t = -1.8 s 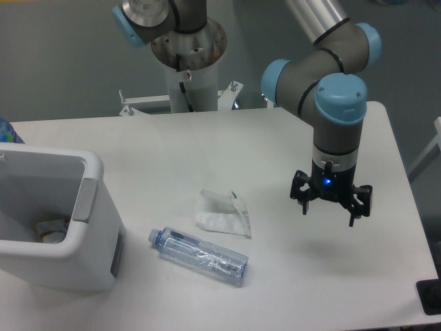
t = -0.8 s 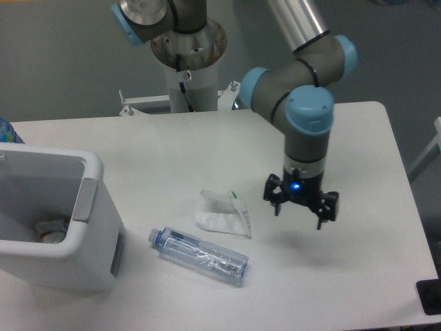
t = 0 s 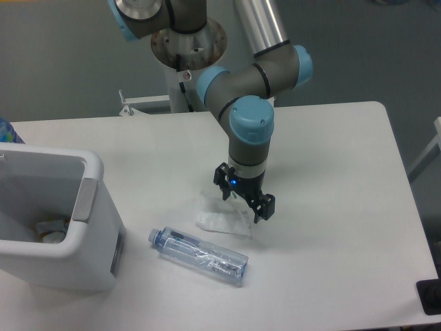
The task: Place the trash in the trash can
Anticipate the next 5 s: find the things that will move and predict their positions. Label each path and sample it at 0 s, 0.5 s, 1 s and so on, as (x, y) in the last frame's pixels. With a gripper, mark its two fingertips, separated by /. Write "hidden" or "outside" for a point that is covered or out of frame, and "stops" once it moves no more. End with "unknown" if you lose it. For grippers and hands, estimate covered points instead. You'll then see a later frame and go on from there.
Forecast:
crumpled white plastic wrapper: (224, 214) (225, 215) (230, 214) (238, 212) (246, 210) (239, 225) (165, 205) (94, 188) (51, 192) (57, 221) (57, 223)
gripper: (255, 218)/(227, 197) (230, 213)/(207, 188) (216, 203)/(215, 201) (218, 202)/(218, 202) (224, 204)/(224, 204) (217, 220)/(217, 220) (164, 204)/(164, 204) (59, 171)/(59, 171) (35, 185)/(0, 153) (55, 189)/(11, 158) (224, 209)/(171, 195)

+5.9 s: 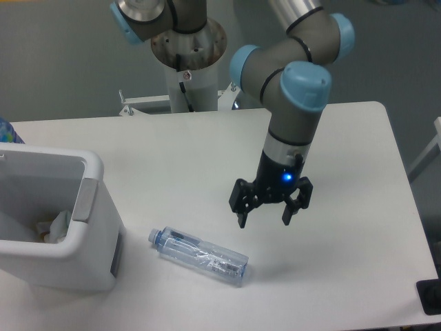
clear plastic bottle: (200, 255) (200, 255) (200, 255) (200, 255) (200, 255) (201, 253) (211, 248) (218, 253) (222, 255) (202, 252) (140, 242)
gripper: (286, 221)/(245, 224) (276, 243)/(240, 259) (263, 249)/(231, 270) (255, 253)/(226, 277) (246, 256)/(217, 280) (243, 264)/(223, 282) (243, 275)/(230, 285) (242, 290)/(229, 297) (252, 297)/(237, 303) (226, 291)/(206, 291) (152, 279)/(127, 272)

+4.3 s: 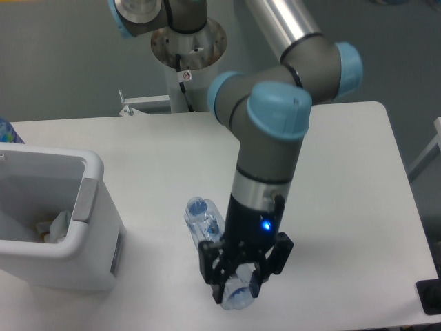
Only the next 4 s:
clear plastic bottle: (220, 253) (180, 251) (91, 231) (31, 220) (29, 216) (46, 231) stops
gripper: (243, 294)/(226, 297) (201, 289)/(178, 285) (92, 266)/(66, 257) outside outside (11, 240)/outside (226, 253)/(168, 239) (325, 234)/(275, 226) (359, 222)/(311, 220)

